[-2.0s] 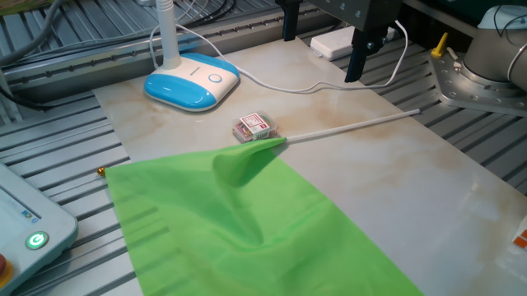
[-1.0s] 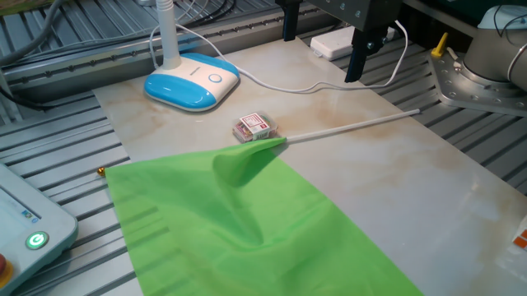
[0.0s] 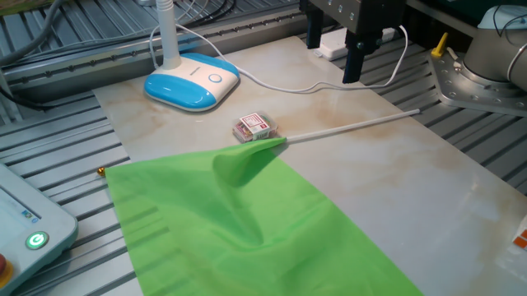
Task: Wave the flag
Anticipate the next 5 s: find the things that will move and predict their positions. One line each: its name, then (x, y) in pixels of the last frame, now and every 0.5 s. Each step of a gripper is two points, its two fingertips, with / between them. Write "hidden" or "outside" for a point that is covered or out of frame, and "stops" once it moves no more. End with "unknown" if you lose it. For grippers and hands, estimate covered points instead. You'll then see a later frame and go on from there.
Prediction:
gripper: (330, 60)/(327, 57) (328, 61)/(326, 58) (325, 63)/(322, 60) (325, 67)/(322, 64) (325, 64)/(323, 61) (325, 58)/(323, 55) (325, 55)/(322, 52) (322, 54)/(320, 52) (313, 55)/(311, 53) (316, 60)/(303, 48) (319, 60)/(301, 43)

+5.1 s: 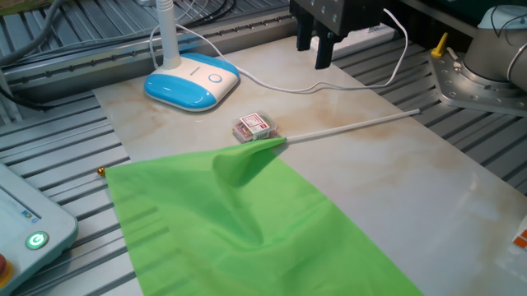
gripper: (320, 62)/(301, 45) (321, 81)/(304, 64) (328, 96)/(310, 80) (324, 115)/(307, 99) (323, 120)/(306, 104) (325, 122)/(305, 104) (331, 120)/(304, 98) (339, 114)/(312, 93) (341, 112)/(315, 90) (341, 114)/(316, 92) (341, 119)/(317, 98)

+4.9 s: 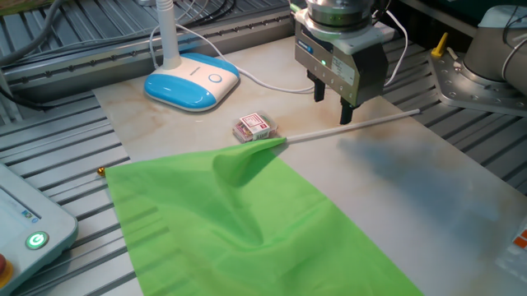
gripper: (340, 116)/(316, 95) (343, 128)/(320, 107) (340, 132)/(317, 111) (338, 134)/(315, 113) (335, 140)/(313, 119) (333, 144)/(314, 122) (326, 140)/(315, 125) (322, 135)/(317, 127) (321, 129)/(319, 127) (317, 128)/(315, 125) (312, 128)/(311, 126)

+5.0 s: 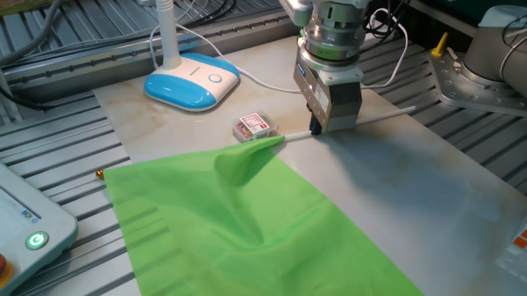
green flag with white pole: (247, 225) (245, 226) (245, 226) (245, 226) (243, 225) (240, 222) (238, 219) (234, 213) (230, 206) stops
gripper: (312, 128)/(310, 126) (310, 131)/(309, 128) (308, 133)/(307, 130) (308, 134)/(306, 132) (304, 135)/(303, 132) (304, 119)/(302, 117) (307, 108)/(305, 106) (310, 98)/(308, 95) (311, 84)/(309, 81) (323, 74)/(321, 71) (328, 78)/(326, 75)

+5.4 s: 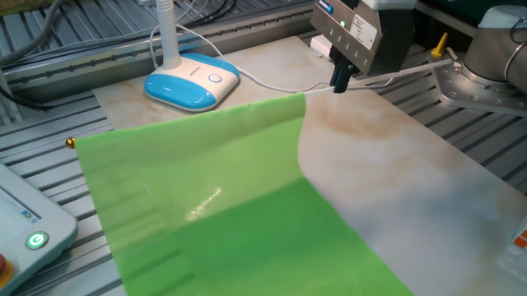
green flag with white pole: (229, 205) (229, 207) (224, 207) (214, 206) (215, 206) (218, 208) (216, 206) (214, 204) (215, 198) (216, 182) (218, 165)
gripper: (334, 86)/(331, 84) (340, 94)/(337, 92) (336, 98)/(333, 96) (331, 98)/(329, 96) (331, 95)/(329, 92) (337, 93)/(334, 91) (333, 95)/(330, 93) (330, 96)/(327, 93) (330, 83)/(328, 80) (337, 56)/(334, 53) (350, 18)/(347, 16)

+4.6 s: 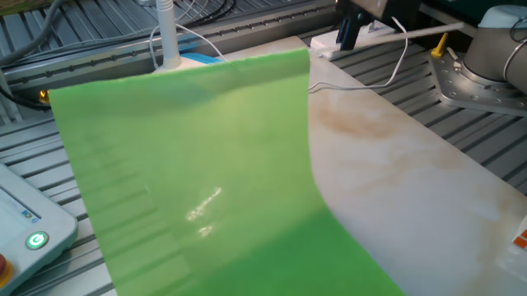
green flag with white pole: (216, 178) (219, 162) (221, 145) (221, 145) (205, 144) (191, 143) (186, 140) (198, 132) (207, 110) (214, 87) (213, 80)
gripper: (341, 45)/(338, 43) (354, 5)/(351, 3) outside outside outside outside outside outside outside outside outside

